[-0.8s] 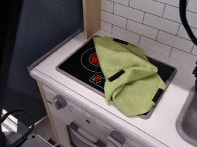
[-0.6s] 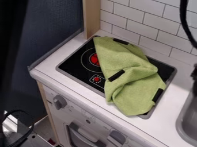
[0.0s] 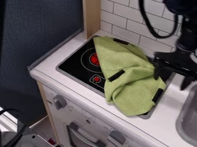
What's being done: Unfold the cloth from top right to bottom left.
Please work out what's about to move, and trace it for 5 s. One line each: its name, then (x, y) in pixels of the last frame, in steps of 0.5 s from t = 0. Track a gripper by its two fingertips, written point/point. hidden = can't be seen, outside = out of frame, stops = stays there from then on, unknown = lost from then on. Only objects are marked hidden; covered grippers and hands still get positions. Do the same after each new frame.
green cloth: (129, 77) (129, 77) (129, 77) (129, 77) (128, 77) (125, 77) (116, 77) (108, 77) (107, 78) stops
black robot gripper: (156, 79)/(182, 90) (141, 67)/(164, 78) (131, 70)/(152, 79) (134, 73)/(144, 78) (128, 63)/(134, 65) (102, 47)/(108, 49) (73, 57)/(79, 57) (49, 72)/(58, 69) (34, 72)/(60, 65) (59, 59)/(87, 57) (103, 58)/(131, 59)

